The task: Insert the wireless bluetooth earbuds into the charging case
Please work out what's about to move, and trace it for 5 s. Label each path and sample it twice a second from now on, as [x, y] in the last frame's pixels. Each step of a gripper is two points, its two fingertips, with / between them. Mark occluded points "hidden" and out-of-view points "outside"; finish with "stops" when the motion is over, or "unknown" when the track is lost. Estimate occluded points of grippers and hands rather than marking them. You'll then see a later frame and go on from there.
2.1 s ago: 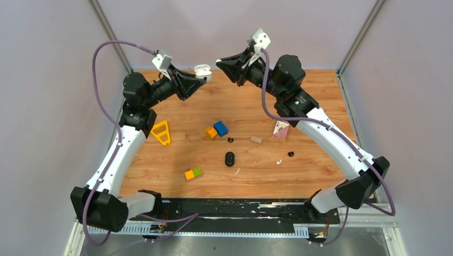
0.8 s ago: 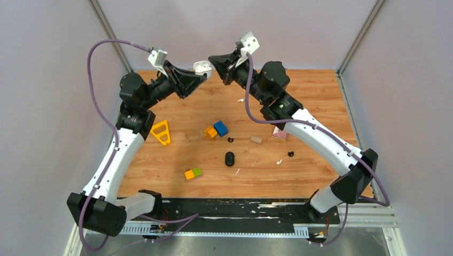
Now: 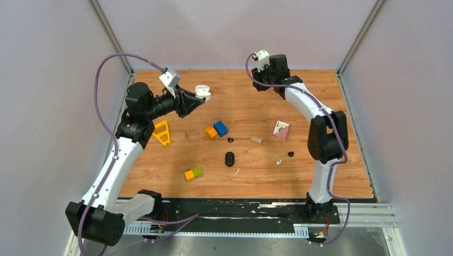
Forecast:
white charging case: [202, 92] [202, 99] [200, 101] [199, 99] [199, 98] [198, 104] [199, 103] [200, 105] [199, 107] [196, 106] [196, 101]
white earbud: hidden hidden hidden hidden hidden [260, 73] [256, 75] [247, 79] [236, 87] [230, 105] [240, 135]
robot's left gripper: [202, 97]/[204, 100] [200, 104]/[202, 107] [198, 106]/[201, 109] [197, 102]/[199, 105] [197, 102]/[199, 105] [196, 109]/[198, 112] [197, 108]/[199, 111] [198, 109]/[200, 112] [197, 111]/[199, 113] [194, 111]/[197, 114] [194, 106]/[197, 109]
robot's right gripper: [254, 85]/[258, 82] [255, 80]/[264, 75] [256, 74]/[264, 73] [259, 75]/[264, 76] [259, 77]/[265, 79] [262, 70]/[269, 74] [258, 66]/[265, 71] [242, 72]/[247, 75] [236, 82]/[237, 84] [228, 100]/[229, 100] [241, 135]/[243, 135]

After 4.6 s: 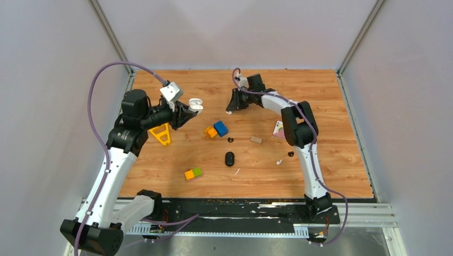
white charging case: [195, 105] [197, 99] [196, 96] [190, 94] [187, 93] [187, 93] [187, 92] [187, 92] [187, 92] [189, 94] [193, 91]
white earbud: [229, 112] [245, 145] [246, 146] [246, 146] hidden hidden hidden hidden hidden hidden hidden
robot's left gripper: [194, 110]/[196, 113] [195, 104]/[198, 107] [195, 100]/[198, 103] [189, 99]/[191, 102] [186, 98]/[189, 100] [186, 98]/[189, 100] [186, 98]/[189, 100] [186, 97]/[189, 99] [186, 97]/[189, 100] [187, 97]/[190, 100] [192, 98]/[194, 100]
robot's right gripper: [229, 110]/[230, 109] [244, 142]/[246, 142] [243, 130]/[246, 120] [245, 141]/[241, 136] [247, 148]/[243, 143] [248, 151]/[245, 146] [248, 151]/[245, 147] [247, 151]/[245, 147] [247, 151]/[245, 147] [247, 151]/[246, 148] [239, 139]/[238, 136]

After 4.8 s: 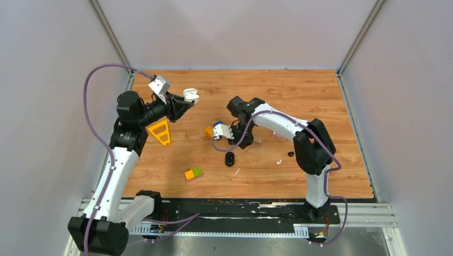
white charging case: [191, 95] [197, 81] [202, 69] [204, 65] [202, 63] [202, 63] [202, 63] [202, 63] [202, 66] [207, 80] [213, 101]
white earbud: hidden hidden [217, 67] [209, 56] [206, 57] [207, 56] [207, 58] [207, 60] hidden hidden hidden
robot's left gripper: [190, 100]/[192, 102] [200, 96]/[202, 99] [201, 73]/[203, 76] [204, 70]/[206, 73] [203, 69]/[206, 71] [203, 70]/[206, 72] [203, 69]/[205, 71] [202, 69]/[205, 71] [203, 72]/[206, 75] [207, 82]/[209, 84] [212, 105]/[213, 109]
robot's right gripper: [243, 148]/[242, 145] [229, 108]/[229, 105] [216, 63]/[217, 61] [207, 58]/[209, 56] [206, 58]/[208, 56] [207, 57]/[208, 55] [207, 59]/[208, 57] [206, 62]/[208, 60] [205, 68]/[209, 62] [230, 69]/[234, 60] [228, 109]/[227, 103]

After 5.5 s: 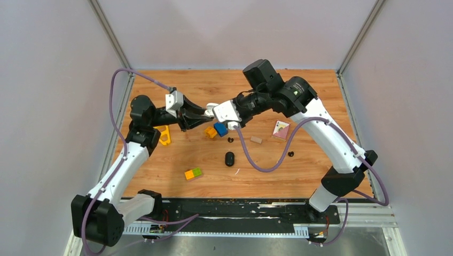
robot's right gripper: [223, 121]/[220, 115] [224, 123]/[219, 115] [222, 123]/[218, 118] [221, 122]/[219, 119] [221, 121]/[219, 118] [220, 120]/[219, 117] [217, 117]/[216, 113] [228, 107]/[229, 100] [223, 119]/[223, 106] [218, 116]/[219, 104] [218, 111]/[221, 100]

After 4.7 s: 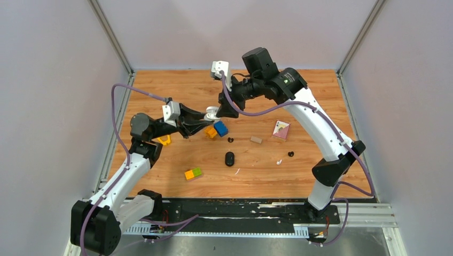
white charging case: [212, 113] [212, 110] [216, 107] [215, 103] [216, 102] [220, 109] [220, 112] [220, 113] [219, 114] [218, 113] [217, 110]
robot's left gripper: [212, 117]/[213, 121] [211, 113]/[213, 117] [214, 110]/[215, 114] [213, 104]/[214, 108] [215, 105]/[217, 108] [219, 112]/[219, 115] [219, 114]/[220, 118] [219, 115]/[220, 119] [219, 116]/[219, 121] [218, 116]/[219, 120] [217, 110]/[219, 113]
robot's right gripper: [217, 115]/[219, 103] [226, 102]/[228, 96] [227, 102]/[228, 97] [226, 105]/[228, 102] [221, 102]/[226, 96] [222, 103]/[223, 97] [222, 108]/[222, 105] [220, 109]/[220, 107] [218, 112]/[218, 109] [218, 114]/[219, 105] [226, 103]/[229, 100]

